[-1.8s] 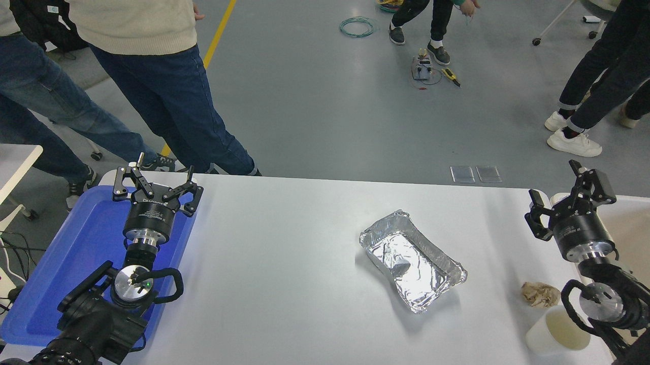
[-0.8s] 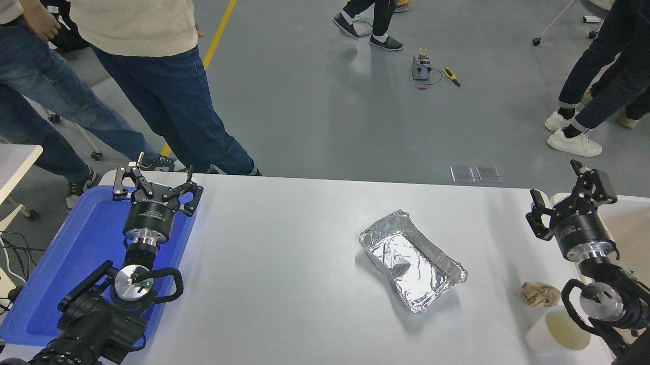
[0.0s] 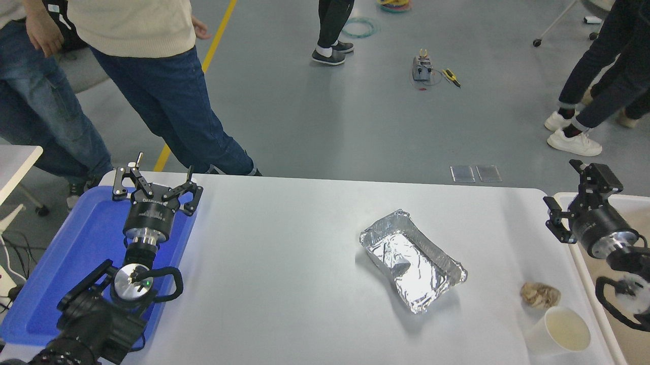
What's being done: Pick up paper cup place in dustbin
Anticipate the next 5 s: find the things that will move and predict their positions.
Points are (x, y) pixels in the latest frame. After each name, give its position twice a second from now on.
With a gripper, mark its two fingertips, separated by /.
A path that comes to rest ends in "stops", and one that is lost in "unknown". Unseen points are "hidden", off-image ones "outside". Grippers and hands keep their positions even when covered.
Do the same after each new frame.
robot's right gripper: (570, 164)/(547, 198) (568, 178)/(576, 215) (555, 203)/(586, 235) (572, 202)/(625, 217) (579, 192)/(637, 192) (634, 204)/outside outside (641, 279)/outside (614, 304)/outside (585, 307)/(634, 319) (572, 322)/(620, 335)

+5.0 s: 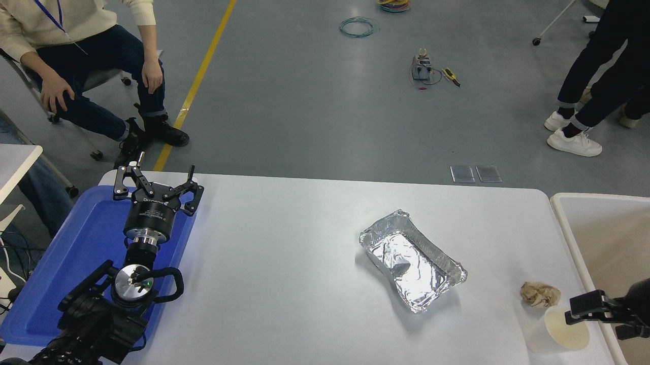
white paper cup: (558, 332) (558, 332) (556, 331) (548, 335) (561, 319) (590, 270) (622, 194) (637, 160) hidden hidden hidden
robot's right gripper: (572, 322)/(619, 335) (563, 328)/(596, 338) (573, 337)/(577, 338) (572, 344)/(572, 344) (584, 332)/(584, 332) (632, 272)/(632, 272) outside outside outside outside outside

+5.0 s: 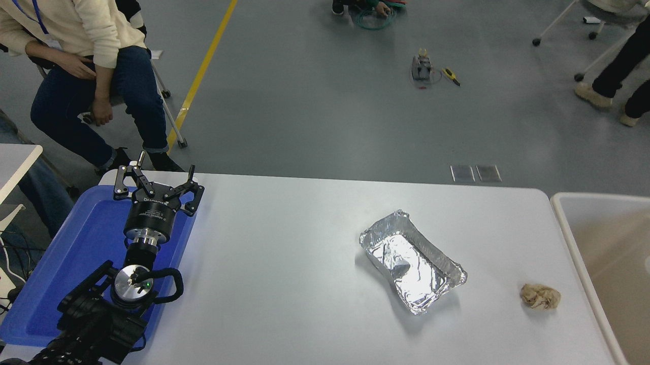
robot's right gripper: outside outside outside outside outside outside outside outside outside outside (630, 172)/outside

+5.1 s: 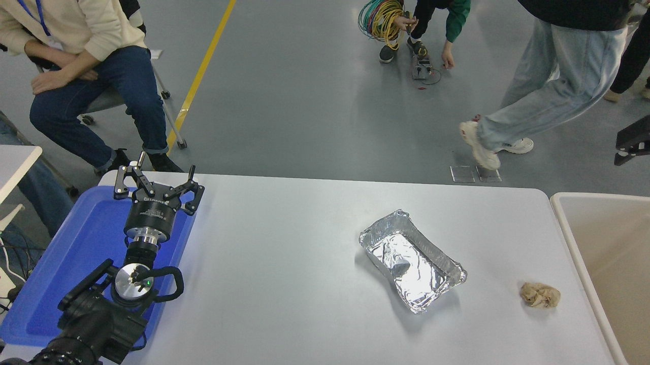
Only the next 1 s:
robot's right gripper: (620, 160)/outside (573, 120)/(638, 123) (527, 108)/(588, 106)

